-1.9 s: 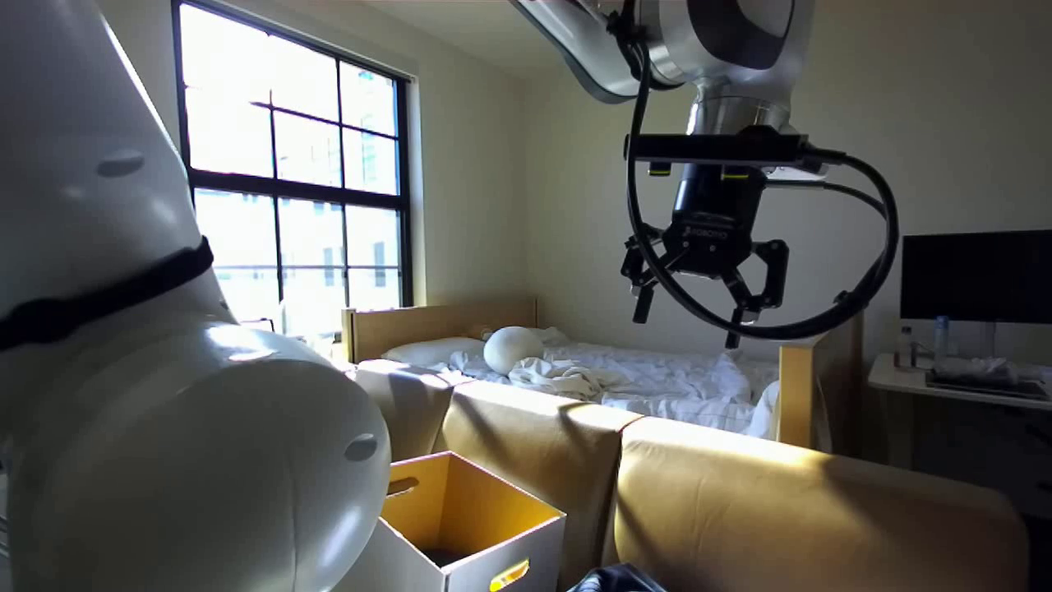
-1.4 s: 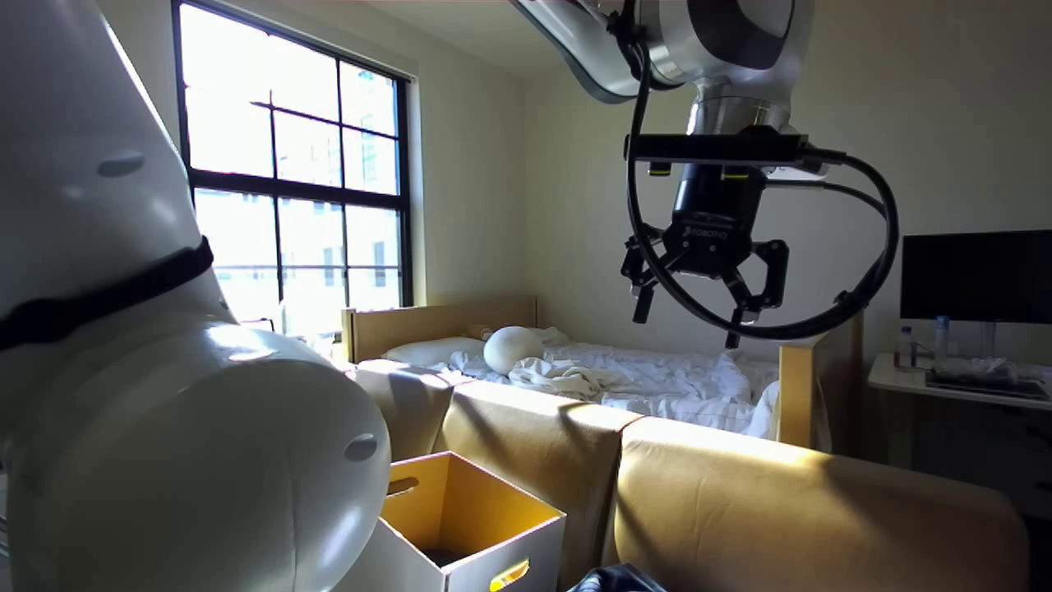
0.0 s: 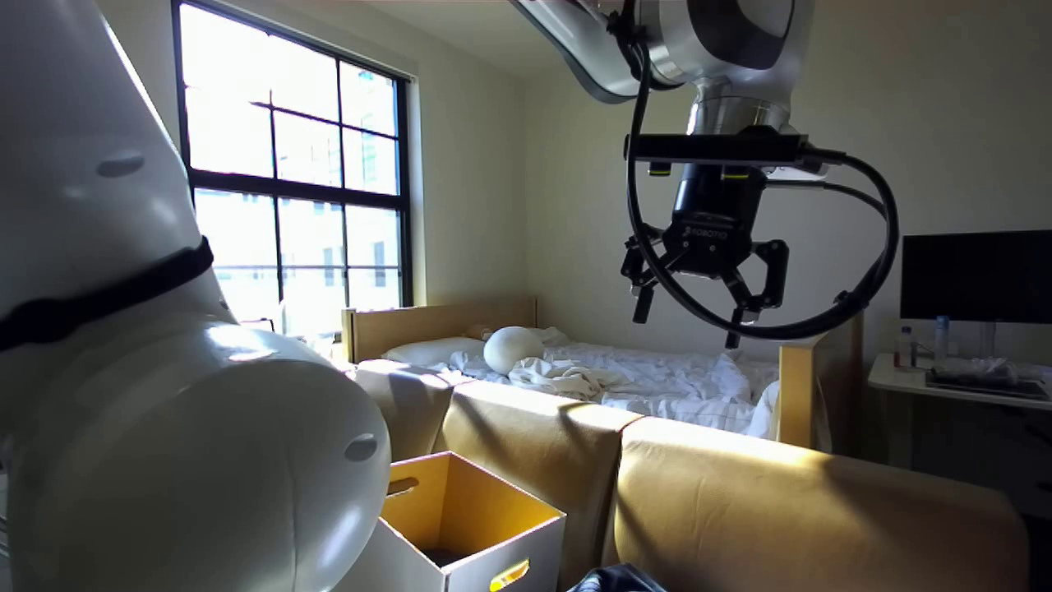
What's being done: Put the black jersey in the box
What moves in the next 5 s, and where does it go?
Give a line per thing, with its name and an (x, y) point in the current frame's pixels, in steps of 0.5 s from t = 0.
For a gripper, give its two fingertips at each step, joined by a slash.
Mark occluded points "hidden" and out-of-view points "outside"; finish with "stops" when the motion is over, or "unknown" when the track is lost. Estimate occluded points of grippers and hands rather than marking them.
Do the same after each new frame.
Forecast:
gripper: (729, 348)/(645, 326) (729, 348)/(645, 326) (729, 348)/(645, 326) (730, 343)/(646, 322) (725, 302)/(652, 294) (743, 428)/(676, 414) (731, 451)/(670, 437) (680, 552)/(631, 517) outside/(575, 573) outside outside

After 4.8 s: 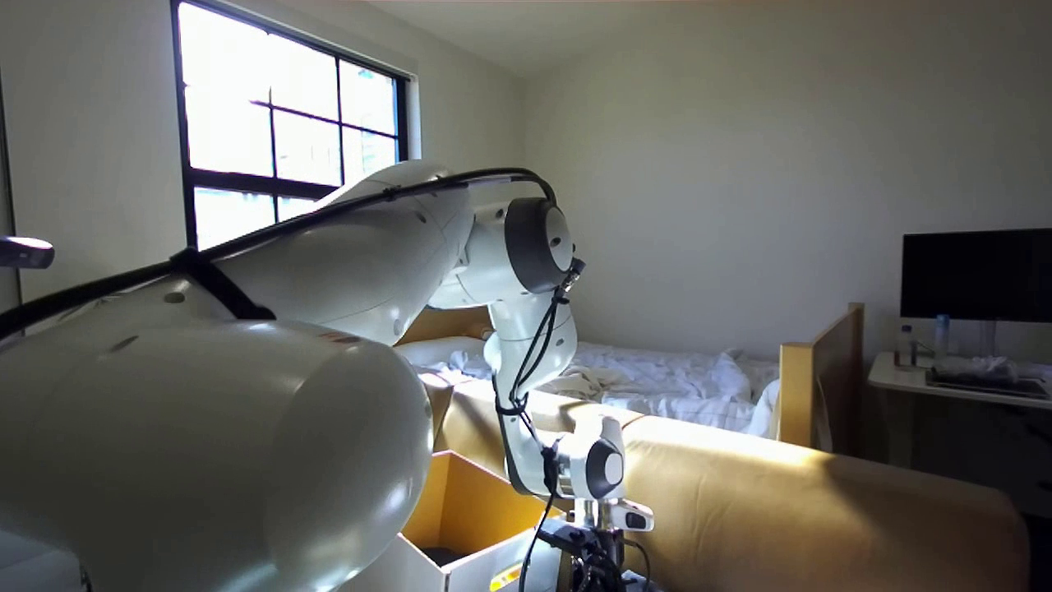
black jersey: (616, 581) (624, 581) (635, 582) (653, 561) (624, 516) (597, 479) (611, 448) (616, 355) (503, 299) (498, 332) (487, 388)
gripper: outside outside outside (649, 539)/(644, 538) (622, 428)/(617, 428) (581, 339)/(577, 341) (606, 301)/(602, 303) (587, 186)/(583, 190) (513, 141)/(510, 145) (498, 194)/(495, 196) (492, 297)/(489, 299)

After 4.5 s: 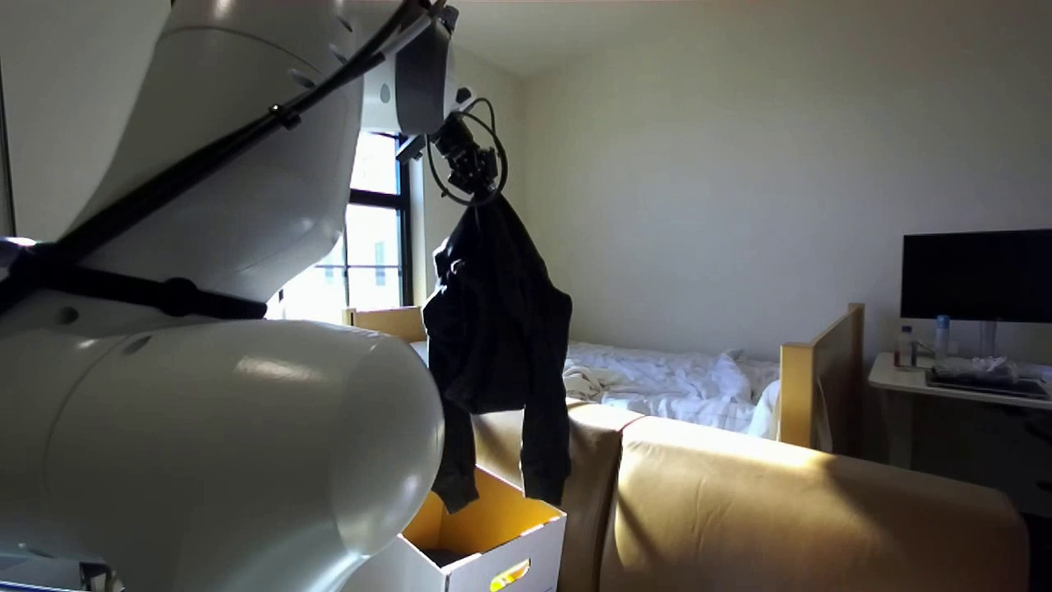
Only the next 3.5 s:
black jersey: (498, 334) (486, 391) (473, 449) (469, 477) (465, 505) (464, 510) stops
gripper: (498, 201)/(495, 203) (490, 301)/(487, 303) (466, 324)/(462, 325) (438, 361)/(434, 362) (456, 377)/(439, 382) (505, 326)/(470, 337) (587, 247)/(545, 265) (696, 205)/(642, 227)

